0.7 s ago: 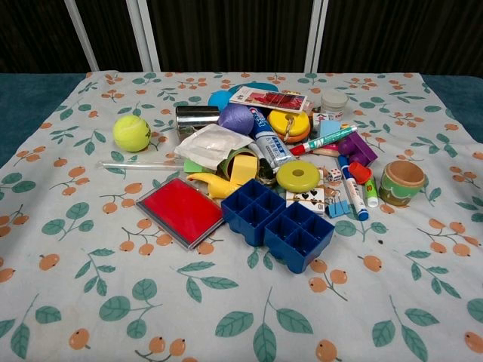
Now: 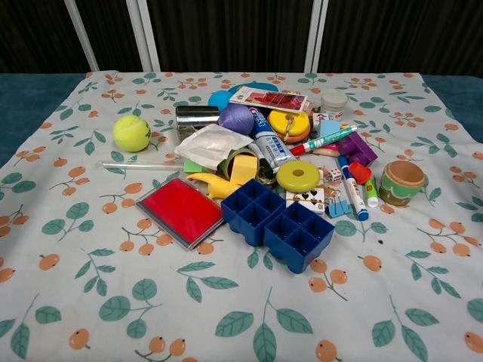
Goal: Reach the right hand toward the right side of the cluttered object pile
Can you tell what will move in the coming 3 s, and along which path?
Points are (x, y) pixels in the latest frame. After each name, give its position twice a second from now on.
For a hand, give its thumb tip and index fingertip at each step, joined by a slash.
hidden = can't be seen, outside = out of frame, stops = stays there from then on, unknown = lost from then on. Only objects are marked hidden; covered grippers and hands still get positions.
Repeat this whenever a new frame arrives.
wooden cup with green band: (402, 183) (402, 183) (402, 183) (402, 183) (402, 183) (402, 183) (399, 171)
right robot hand: outside outside (481, 173)/(473, 122) (431, 188)/(399, 135) (411, 195)/(385, 148) (408, 198)/(393, 161) (401, 181)/(391, 152)

